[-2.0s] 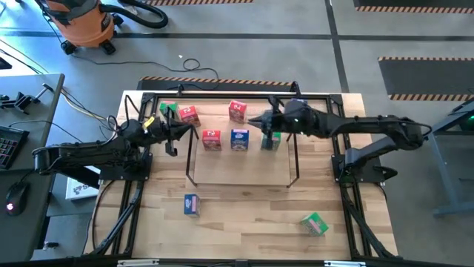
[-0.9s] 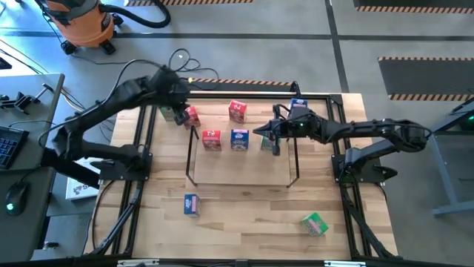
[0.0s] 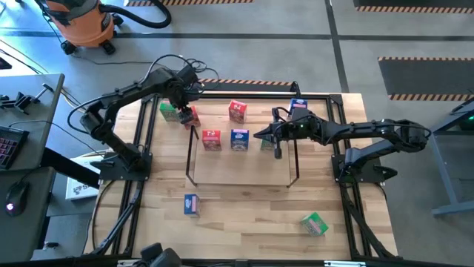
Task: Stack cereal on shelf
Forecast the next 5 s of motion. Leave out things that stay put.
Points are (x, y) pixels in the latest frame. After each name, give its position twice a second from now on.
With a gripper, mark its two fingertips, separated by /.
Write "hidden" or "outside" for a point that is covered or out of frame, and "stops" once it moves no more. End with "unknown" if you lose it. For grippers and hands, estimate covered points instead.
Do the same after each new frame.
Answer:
red cereal box: (190, 117) (190, 117) (190, 117) (189, 117) (189, 116) (189, 116) (189, 116) (189, 116) (189, 115) (188, 105) (190, 104)
robot's left gripper: (184, 106)/(188, 115) (185, 108)/(189, 116) (186, 109)/(189, 117) (185, 109)/(189, 117) (185, 108)/(189, 117) (184, 108)/(188, 117) (183, 106)/(188, 116) (183, 105)/(187, 115) (181, 110)/(185, 117) (181, 97)/(183, 104) (176, 95)/(178, 103)

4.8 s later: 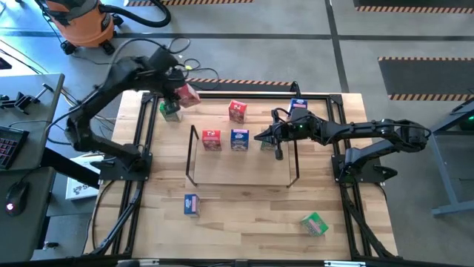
red cereal box: (187, 96) (196, 117) (206, 138) (213, 154) (211, 155) stops
robot's left gripper: (177, 90)/(179, 98) (186, 117)/(186, 126) (206, 140)/(205, 149) (209, 148)/(208, 156) (207, 149)/(207, 157) (208, 147)/(207, 158) (209, 140)/(209, 152) (208, 166)/(207, 172) (210, 176)/(210, 176) (203, 169)/(203, 169) (207, 163)/(207, 163)

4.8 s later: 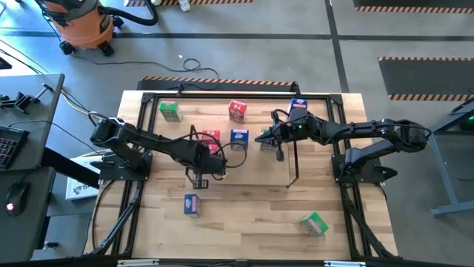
robot's left gripper: (206, 166)/(206, 166) (208, 164)/(208, 164) (211, 162)/(211, 162) (211, 167)/(211, 167) (223, 163)/(223, 163) (232, 141)/(232, 141) (225, 128)/(225, 128) (220, 127)/(220, 127) (218, 127)/(218, 127) (215, 125)/(215, 125) (207, 116)/(207, 116)
robot's right gripper: (255, 140)/(255, 140) (255, 140)/(255, 140) (255, 140)/(255, 140) (255, 140)/(255, 140) (254, 143)/(254, 143) (265, 128)/(265, 128) (289, 109)/(292, 103) (293, 108)/(296, 98) (297, 105)/(300, 96) (297, 106)/(300, 98) (295, 109)/(298, 101)

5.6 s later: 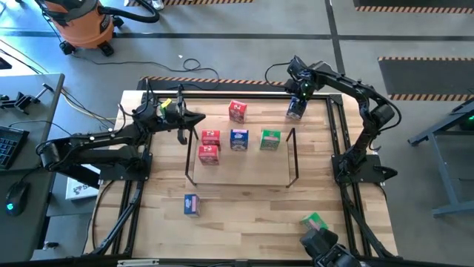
blue cereal box: (297, 108) (296, 105) (294, 98) (278, 115) (260, 137) (241, 159) (237, 154) stops
robot's left gripper: (206, 116)/(206, 116) (203, 118)/(203, 118) (196, 121)/(196, 121) stops
robot's right gripper: (294, 110)/(299, 100) (295, 110)/(298, 104) (292, 102)/(295, 98) (282, 93)/(285, 87) (258, 139)/(258, 133) (243, 161)/(243, 155) (238, 157)/(239, 151) stops

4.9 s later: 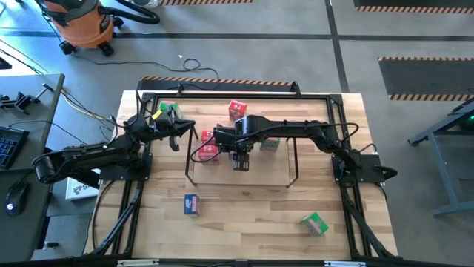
robot's right gripper: (239, 156)/(239, 147) (238, 159)/(239, 147) (233, 154)/(234, 141) (239, 161)/(239, 158) (228, 169)/(228, 169) (273, 192)/(273, 192) (304, 224)/(316, 217) (308, 225)/(322, 215) (307, 227)/(320, 218) (312, 233)/(320, 227) (302, 227)/(307, 222)

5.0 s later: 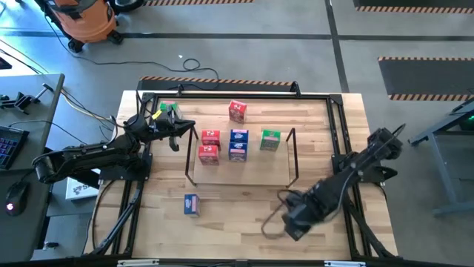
robot's right gripper: (302, 227)/(307, 222) (276, 169)/(278, 162) (278, 156)/(279, 150) (277, 158)/(278, 150) (275, 158)/(276, 148) (270, 159)/(273, 150) (275, 166)/(276, 165) (276, 167)/(276, 167) (290, 172)/(290, 172) (286, 162)/(286, 162) (284, 160)/(284, 160)

